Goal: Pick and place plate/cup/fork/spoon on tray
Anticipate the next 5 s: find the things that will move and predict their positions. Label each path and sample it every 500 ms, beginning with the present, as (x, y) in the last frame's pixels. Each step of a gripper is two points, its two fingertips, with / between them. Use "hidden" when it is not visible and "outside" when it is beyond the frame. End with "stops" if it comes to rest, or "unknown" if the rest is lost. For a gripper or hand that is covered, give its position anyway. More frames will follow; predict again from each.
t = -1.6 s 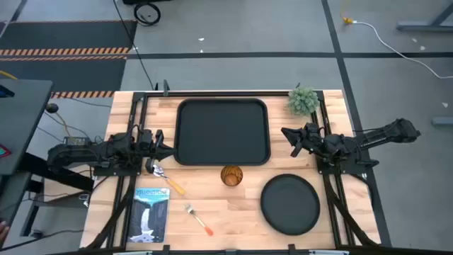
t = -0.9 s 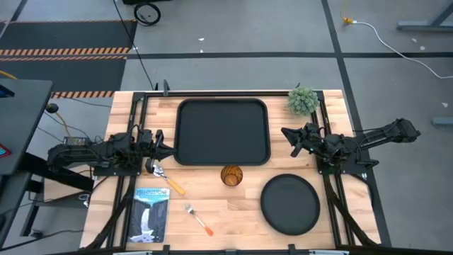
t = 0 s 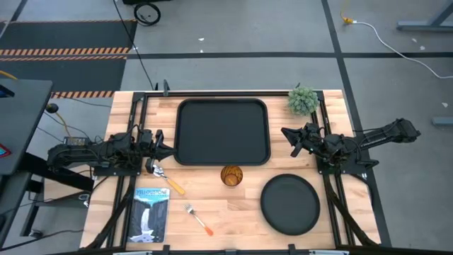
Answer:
robot's left gripper: (177, 151)/(177, 152) (177, 151)/(177, 152) (174, 147)/(174, 147) (173, 145)/(173, 145) (175, 145)/(175, 145) (178, 141)/(178, 142) (184, 146)/(184, 151) (193, 159)/(192, 163) (200, 160)/(200, 164) (211, 159)/(213, 164) (215, 158)/(219, 165)
robot's right gripper: (281, 129)/(282, 128) (281, 129)/(282, 128) (281, 129)/(282, 128) (281, 130)/(281, 130) (279, 131)/(280, 131) (278, 132)/(278, 131) (276, 136)/(276, 136) (272, 143)/(272, 142) (270, 147)/(270, 146) stops

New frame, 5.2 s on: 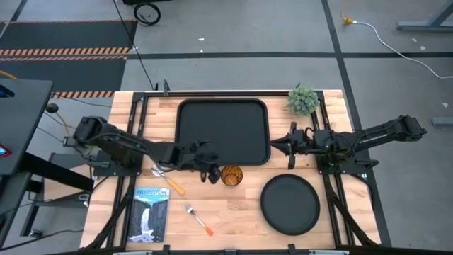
amber translucent cup: (231, 175) (231, 175) (231, 175) (231, 175) (230, 176) (232, 170) (237, 158) (242, 146) (244, 131) (250, 117) (254, 111)
robot's left gripper: (220, 158)/(224, 164) (225, 161)/(229, 168) (224, 165)/(228, 171) (225, 166)/(228, 171) (226, 168)/(227, 169) (227, 169)/(227, 169) (233, 164)/(233, 164) (239, 142)/(239, 143) (239, 120)/(239, 120) (249, 106)/(250, 106) (251, 95)/(251, 96)
robot's right gripper: (270, 143)/(270, 142) (270, 143)/(270, 142) (270, 142)/(270, 142) (270, 142)/(270, 141) (270, 141)/(270, 140) (270, 141)/(270, 140) (270, 140)/(270, 139) (270, 138)/(270, 137) (270, 135)/(270, 134) stops

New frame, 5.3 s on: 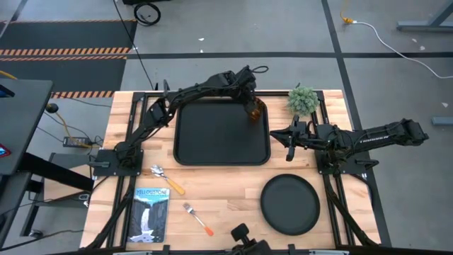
robot's left gripper: (250, 99)/(250, 99) (250, 99)/(250, 100) (249, 99)/(251, 101) (248, 98)/(252, 102) (248, 98)/(253, 104) (251, 91)/(255, 97) (254, 100)/(256, 107) (246, 114)/(246, 120) (241, 123)/(241, 129) (240, 127)/(241, 133) (247, 135)/(247, 141)

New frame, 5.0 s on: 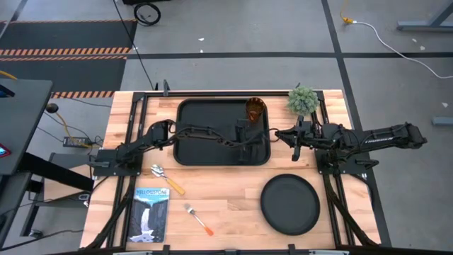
robot's left gripper: (248, 135)/(247, 140) (251, 124)/(252, 130) (252, 118)/(253, 124) (253, 119)/(254, 124) (255, 137)/(255, 143) (230, 163)/(228, 168) (248, 160)/(247, 164) (234, 156)/(233, 160) (217, 168)/(216, 173) (215, 176)/(212, 181) (206, 172)/(205, 177)
robot's right gripper: (275, 134)/(275, 133) (275, 133)/(275, 132) (275, 134)/(275, 133) (275, 135)/(275, 134) (282, 142)/(282, 141) (284, 144)/(284, 143) (279, 129)/(279, 128) (273, 134)/(273, 133) (265, 143)/(265, 142) (257, 150)/(257, 149) (249, 154)/(249, 153)

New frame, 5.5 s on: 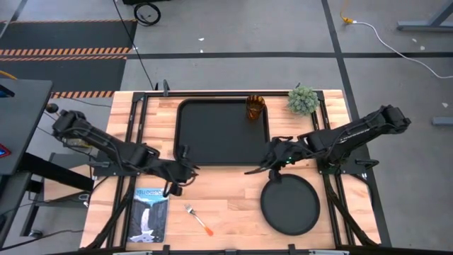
robot's left gripper: (199, 169)/(199, 174) (194, 166)/(193, 171) (188, 165)/(187, 170) (186, 161)/(186, 166) stops
robot's right gripper: (260, 166)/(260, 165) (263, 167)/(263, 166) (273, 167)/(274, 164) (278, 167)/(279, 162) (275, 166)/(276, 162) (275, 166)/(276, 162) (281, 170)/(282, 165) (286, 174)/(287, 170) (286, 174)/(288, 167) (286, 176)/(288, 169) (288, 178)/(289, 172)

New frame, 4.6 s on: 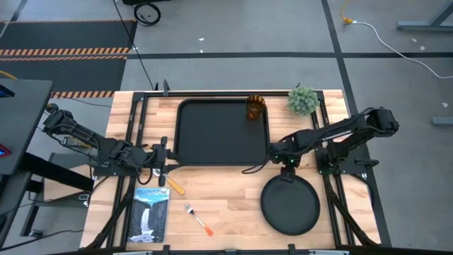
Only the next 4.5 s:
round black plate: (290, 204) (290, 204) (290, 204) (286, 203) (281, 202) (275, 200) (254, 189) (234, 177) (233, 163) (232, 148)
robot's right gripper: (286, 176)/(288, 170) (288, 178)/(290, 172) (290, 178)/(291, 175) (290, 177)/(290, 177) (291, 178)/(291, 178) (290, 181)/(290, 181) (270, 179)/(270, 179) (259, 168)/(259, 168) (257, 152)/(257, 152) (257, 146)/(257, 146)

